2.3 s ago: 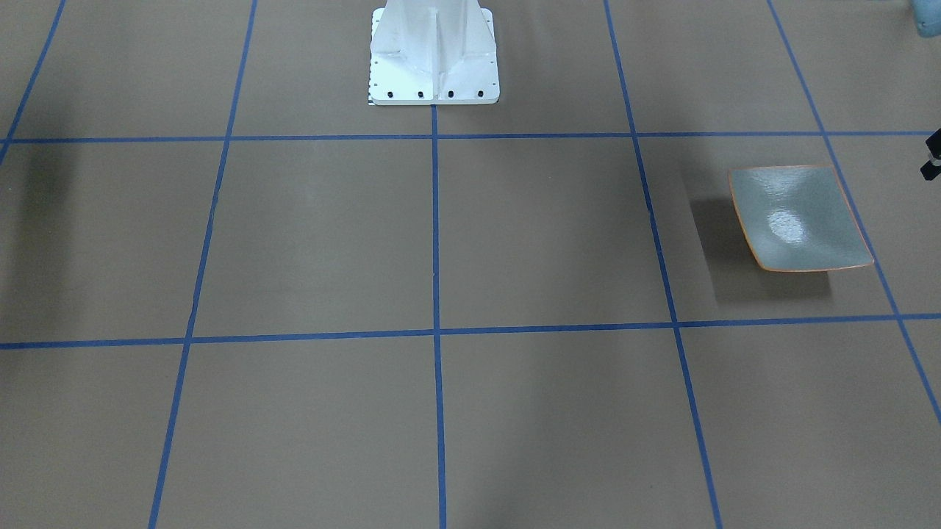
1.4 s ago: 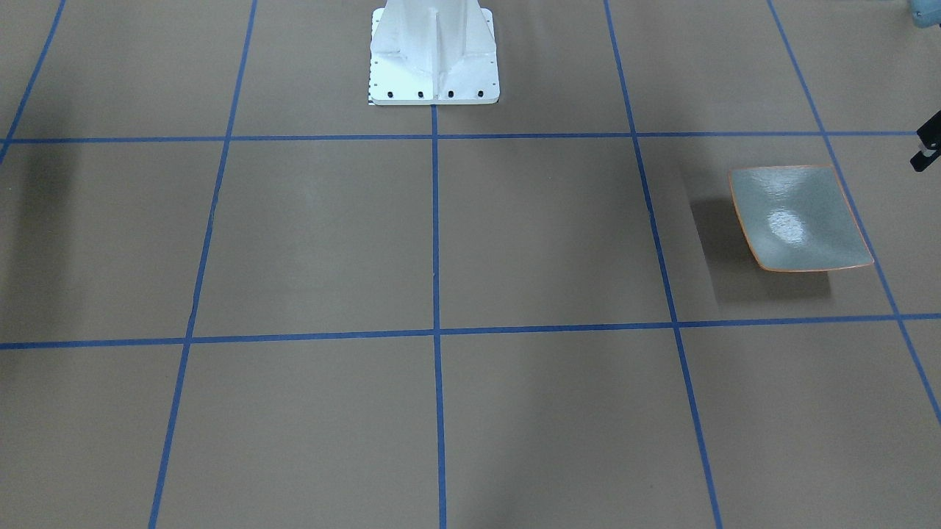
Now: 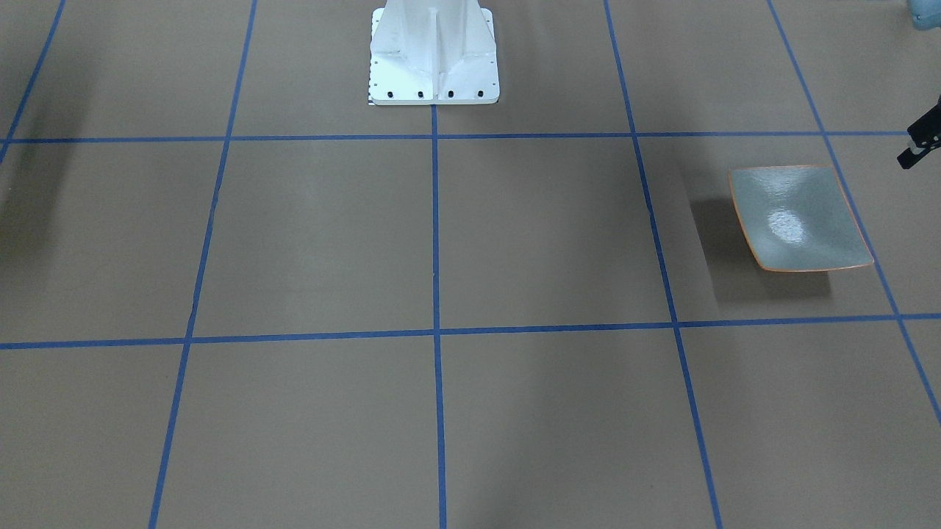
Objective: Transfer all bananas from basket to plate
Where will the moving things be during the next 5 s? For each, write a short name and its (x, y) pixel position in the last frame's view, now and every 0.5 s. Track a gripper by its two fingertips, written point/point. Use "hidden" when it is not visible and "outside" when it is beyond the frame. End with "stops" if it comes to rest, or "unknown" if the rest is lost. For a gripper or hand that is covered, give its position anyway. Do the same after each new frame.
robot's left gripper: outside/(903, 166) outside/(905, 167) outside/(905, 167) outside/(905, 167) outside/(905, 167) outside/(905, 167) outside/(905, 167) outside/(905, 166) outside/(904, 165) outside/(903, 167) (876, 190)/(826, 182)

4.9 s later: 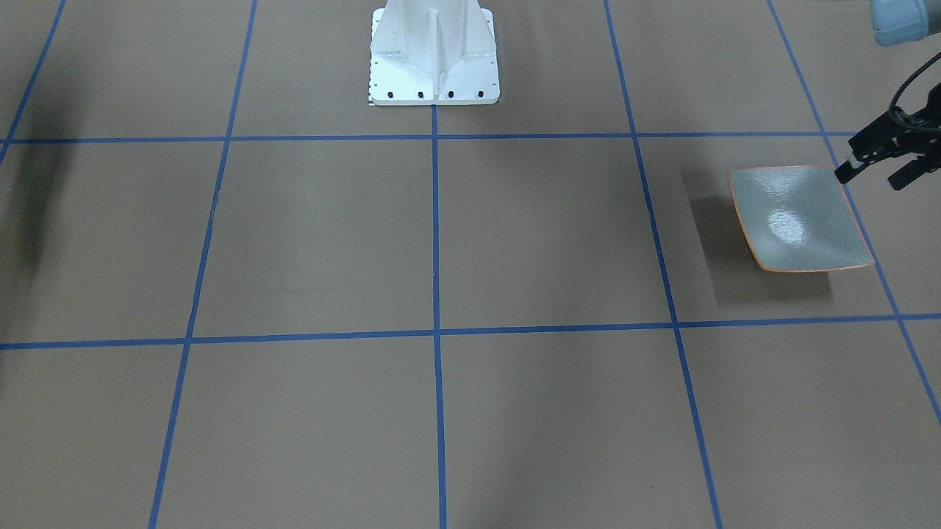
bright yellow banana: hidden hidden (278, 248) (294, 242) (324, 229) (354, 216) (365, 211) (370, 209) (372, 206) (375, 204) (510, 216)
robot's left gripper: (891, 186)/(841, 179) (741, 200)/(692, 190) (611, 208)/(560, 197) (490, 226)/(437, 219) (422, 223)/(374, 215) (400, 212)/(353, 204) (387, 206)/(342, 198) (380, 207)/(339, 200) (365, 207)/(343, 204) (370, 211)/(350, 208) (493, 222)/(476, 218)
robot's right gripper: outside (57, 240)/(37, 245) (245, 218)/(226, 224) (336, 178)/(318, 184) (361, 166)/(343, 172) (370, 161)/(352, 169) (376, 161)/(358, 169) (381, 155)/(363, 163) (382, 154)/(365, 163) (377, 135)/(335, 159) (316, 152)/(274, 173)

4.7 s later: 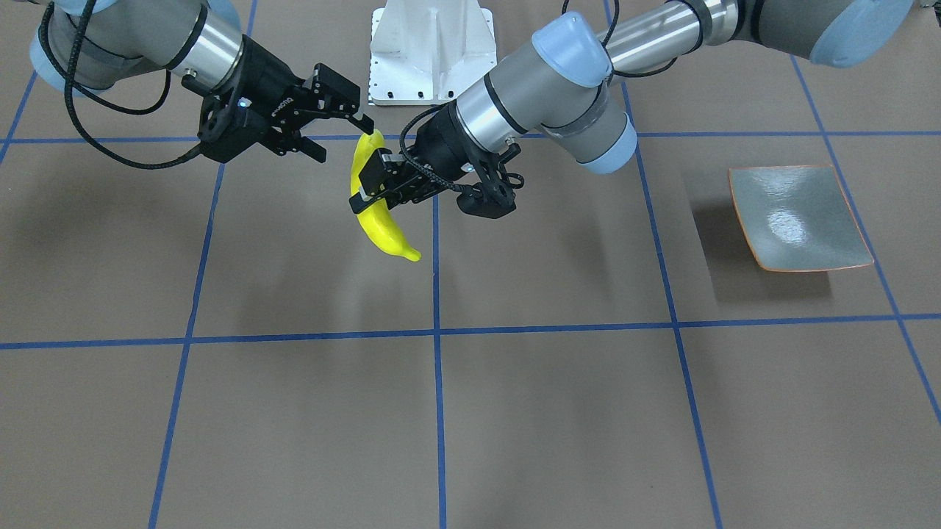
bright yellow banana: (376, 203) (576, 223) (735, 227) (798, 221) (816, 217) (833, 212) (834, 206) (823, 209) (808, 217) (800, 220) (800, 220)
robot's left gripper: (390, 213)/(370, 209) (563, 233)/(548, 229) (746, 238)/(733, 233) (809, 233)/(793, 230) (828, 232)/(810, 230) (830, 224)/(812, 223) (828, 213)/(810, 213) (831, 215)/(807, 216) (839, 216)/(795, 217) (827, 224)/(780, 221) (823, 222)/(775, 217)
robot's right gripper: (360, 132)/(318, 158) (298, 165)/(255, 183) (260, 195)/(218, 207) (250, 209)/(208, 218) (244, 215)/(202, 222) (244, 216)/(202, 223) (244, 221)/(202, 227) (243, 225)/(202, 231) (238, 223)/(198, 231) (151, 235)/(111, 240) outside

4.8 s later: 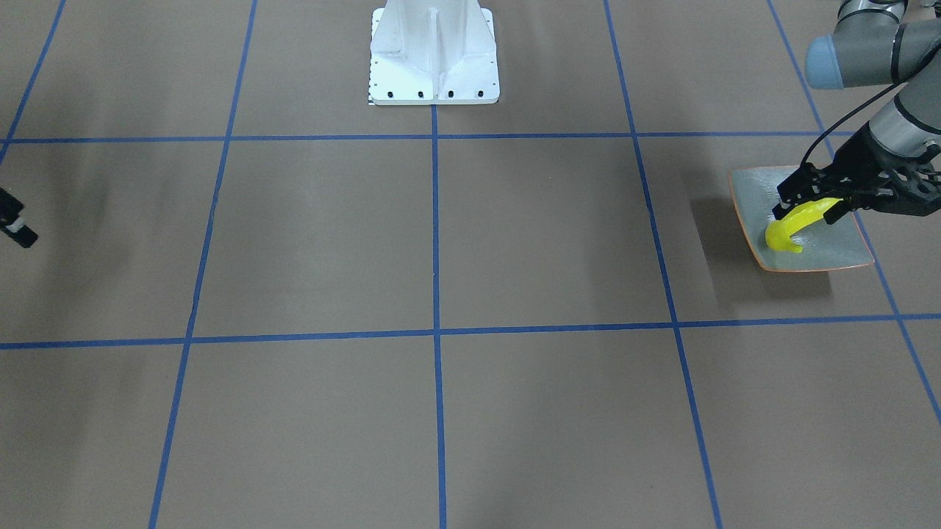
robot's left gripper: (823, 222)/(776, 217) (823, 222)/(775, 217) (821, 221)/(774, 218) (821, 221)/(774, 218) (821, 221)/(774, 218) (821, 221)/(774, 218) (821, 221)/(774, 218) (820, 221)/(774, 218) (819, 222)/(772, 219) (799, 235)/(753, 234) (706, 255)/(660, 252)
robot's right gripper: (53, 242)/(7, 248) outside outside outside outside outside outside outside outside outside (5, 236)/outside

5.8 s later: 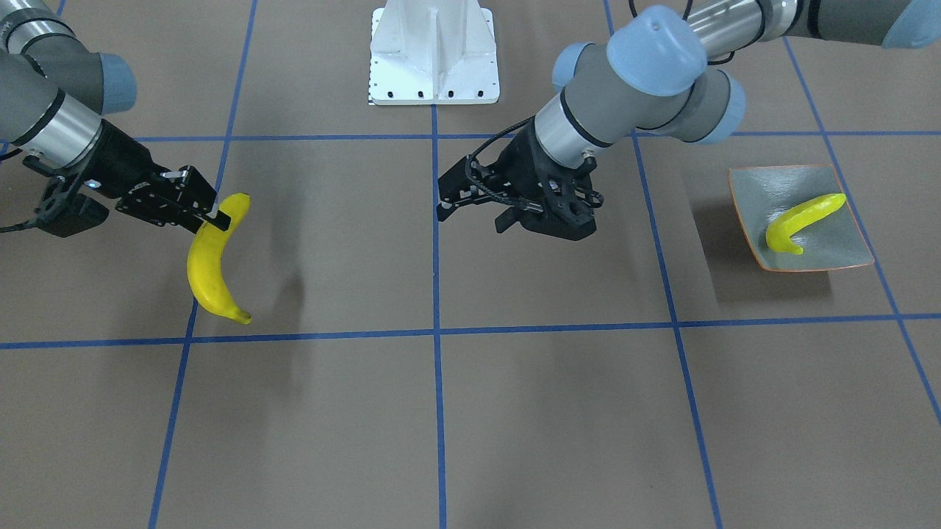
darker yellow banana: (212, 262) (261, 245) (311, 228) (328, 221) (338, 215) (346, 209) (351, 204) (353, 205) (420, 212) (531, 223) (645, 228)
robot's left gripper: (497, 230)/(443, 218) (422, 225)/(367, 214) (390, 225)/(334, 215) (377, 218)/(322, 207) (375, 218)/(320, 207) (371, 218)/(316, 208) (359, 219)/(321, 212) (354, 220)/(329, 216) (366, 223)/(341, 220) (517, 238)/(496, 234) (661, 235)/(641, 227)
robot's right gripper: (221, 228)/(202, 233) (289, 208)/(270, 214) (325, 193)/(307, 200) (341, 183)/(323, 192) (350, 179)/(331, 188) (355, 172)/(337, 181) (360, 166)/(341, 176) (356, 169)/(335, 180) (342, 160)/(301, 183) (295, 179)/(254, 197) (259, 190)/(220, 206)

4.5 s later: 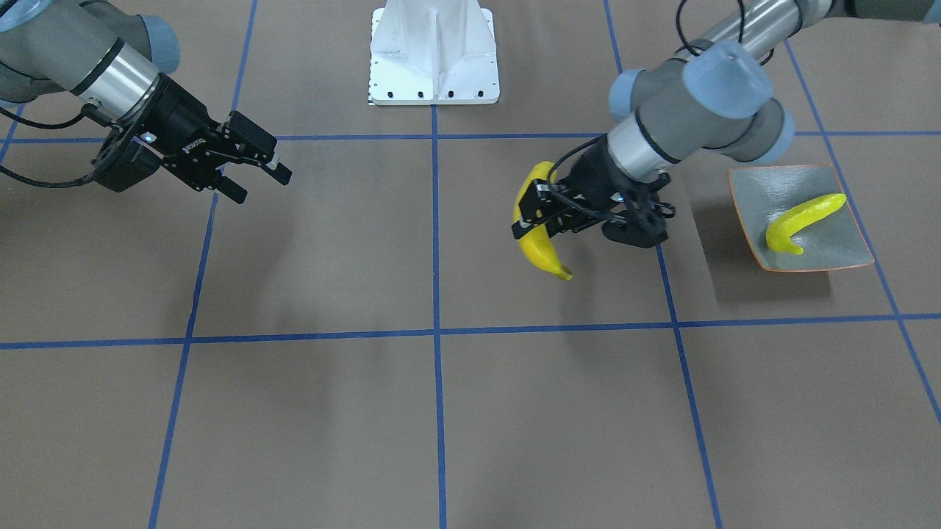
bright yellow banana: (800, 220) (800, 220) (800, 220) (800, 220) (800, 220) (800, 220) (800, 220) (792, 215) (784, 210) stops
darker yellow banana: (537, 223) (651, 228) (766, 233) (813, 234) (843, 235) (871, 235) (851, 237) (830, 229) (810, 222) stops
robot's left gripper: (527, 239)/(506, 235) (668, 234)/(647, 227) (770, 242)/(746, 234) (821, 246)/(794, 238) (858, 244)/(829, 237) (869, 252)/(840, 246) (849, 252)/(822, 245) (842, 253)/(814, 245) (850, 255)/(795, 239) (834, 247)/(775, 230) (811, 237)/(751, 223)
robot's right gripper: (292, 179)/(252, 197) (258, 190)/(219, 206) (252, 197)/(212, 212) (252, 198)/(213, 213) (254, 200)/(214, 215) (256, 202)/(216, 216) (257, 201)/(217, 216) (257, 201)/(218, 215) (258, 199)/(218, 214) (252, 197)/(213, 212) (189, 194)/(153, 207)

